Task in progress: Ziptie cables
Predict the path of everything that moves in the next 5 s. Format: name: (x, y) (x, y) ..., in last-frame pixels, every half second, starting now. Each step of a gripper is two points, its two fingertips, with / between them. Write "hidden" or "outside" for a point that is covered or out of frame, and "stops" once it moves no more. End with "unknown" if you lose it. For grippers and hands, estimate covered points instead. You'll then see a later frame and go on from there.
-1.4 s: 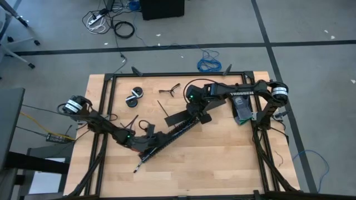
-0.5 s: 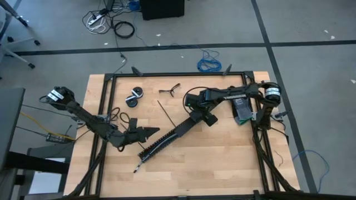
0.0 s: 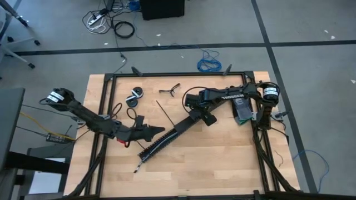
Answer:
robot's left gripper: (164, 128)/(165, 129) (171, 129)/(172, 130) (177, 127)/(177, 127) (176, 128)/(176, 129) (176, 129)/(176, 129) (179, 123)/(179, 123) (182, 127)/(182, 127) (185, 124)/(185, 124) (181, 109)/(181, 109) (181, 113)/(181, 113) (187, 121)/(187, 121)

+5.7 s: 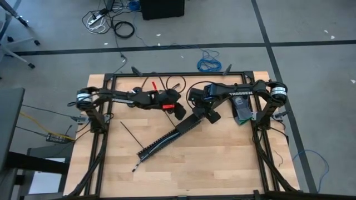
robot's left gripper: (183, 107)/(183, 107) (178, 118)/(178, 118) (179, 118)/(179, 118) (180, 118)/(180, 118) (182, 120)/(182, 120) (183, 125)/(183, 125) stops

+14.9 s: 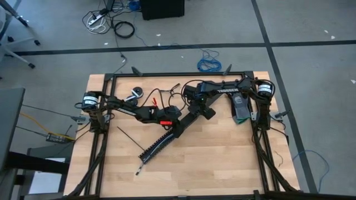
robot's left gripper: (184, 126)/(184, 126) (184, 126)/(184, 126) (185, 126)/(185, 126) (186, 126)/(186, 126) (184, 120)/(184, 120) (167, 121)/(167, 121) (164, 130)/(164, 130) (169, 137)/(170, 138) (164, 134)/(168, 138) (165, 137)/(169, 142) (168, 138)/(168, 138)
robot's right gripper: (200, 115)/(194, 110) (200, 114)/(194, 107) (197, 122)/(191, 115) (193, 123)/(187, 116) (198, 121)/(192, 114) (196, 121)/(193, 116) (190, 124)/(190, 124) (186, 126)/(186, 126) stops

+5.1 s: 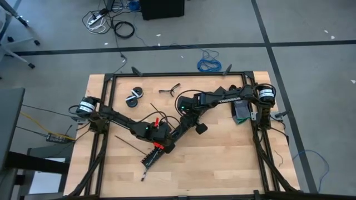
black slotted cable duct: (169, 141) (173, 136) (174, 134) (174, 135) (173, 134) (173, 133) (173, 132) (173, 131) stops
black duct cover: (201, 109) (205, 109) (202, 106) (203, 107) (205, 108) (207, 110) (208, 111) (208, 111) stops
light blue cable: (164, 146) (167, 140) (169, 139) (168, 140) (167, 139) (167, 137) (166, 136) (166, 135) stops
black zip tie: (132, 146) (135, 139) (136, 141) (136, 140) (135, 137) (135, 133) (135, 130) (135, 128) (136, 128) stops
black zip tie: (163, 117) (167, 112) (166, 112) (167, 111) (168, 110) (169, 109) (170, 109) (170, 107) stops
robot's left gripper: (168, 137)/(169, 137) (172, 132)/(172, 132) (172, 132)/(172, 132) (172, 132)/(172, 132) (171, 130)/(171, 130) (173, 128)/(174, 130) (169, 125)/(175, 132) (172, 123)/(179, 130) (169, 117)/(176, 125) (172, 119)/(178, 128) (177, 121)/(182, 129)
robot's right gripper: (186, 129)/(186, 129) (185, 130)/(185, 130) (186, 122)/(186, 122) (186, 122)/(186, 122) (186, 126)/(186, 126) (185, 128)/(185, 128) (185, 127)/(185, 127) (185, 125)/(185, 125) (185, 123)/(185, 123) stops

